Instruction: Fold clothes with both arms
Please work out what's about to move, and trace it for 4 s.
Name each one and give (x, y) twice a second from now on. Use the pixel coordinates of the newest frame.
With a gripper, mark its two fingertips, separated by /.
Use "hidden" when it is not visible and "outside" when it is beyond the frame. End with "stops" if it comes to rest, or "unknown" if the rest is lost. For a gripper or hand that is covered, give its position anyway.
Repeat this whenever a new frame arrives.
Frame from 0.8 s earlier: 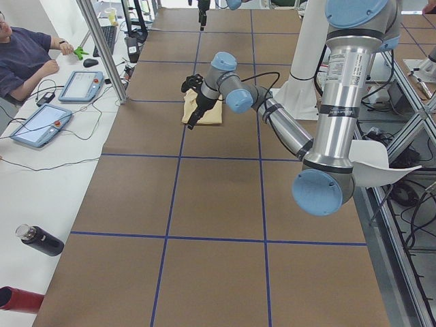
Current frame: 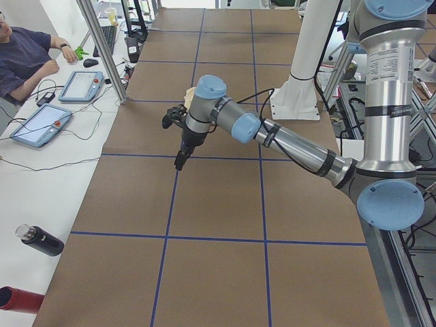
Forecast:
robot's left gripper: (178, 171)/(189, 155) (179, 225)/(191, 203) (191, 242)/(201, 218) (205, 246)/(213, 221) (210, 243)/(217, 219) (208, 244)/(216, 220) (206, 241)/(215, 217) stops

